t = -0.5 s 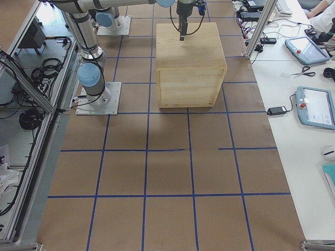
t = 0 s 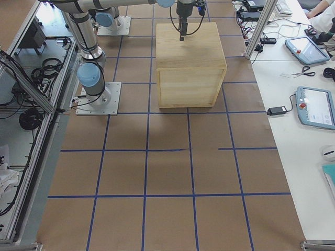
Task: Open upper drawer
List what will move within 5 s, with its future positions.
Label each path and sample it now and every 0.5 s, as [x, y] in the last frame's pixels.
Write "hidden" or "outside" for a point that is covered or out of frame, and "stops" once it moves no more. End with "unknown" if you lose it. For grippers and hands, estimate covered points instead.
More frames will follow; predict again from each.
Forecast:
wooden upper drawer: hidden hidden hidden hidden hidden hidden hidden hidden [186, 36] [185, 28] [184, 23]

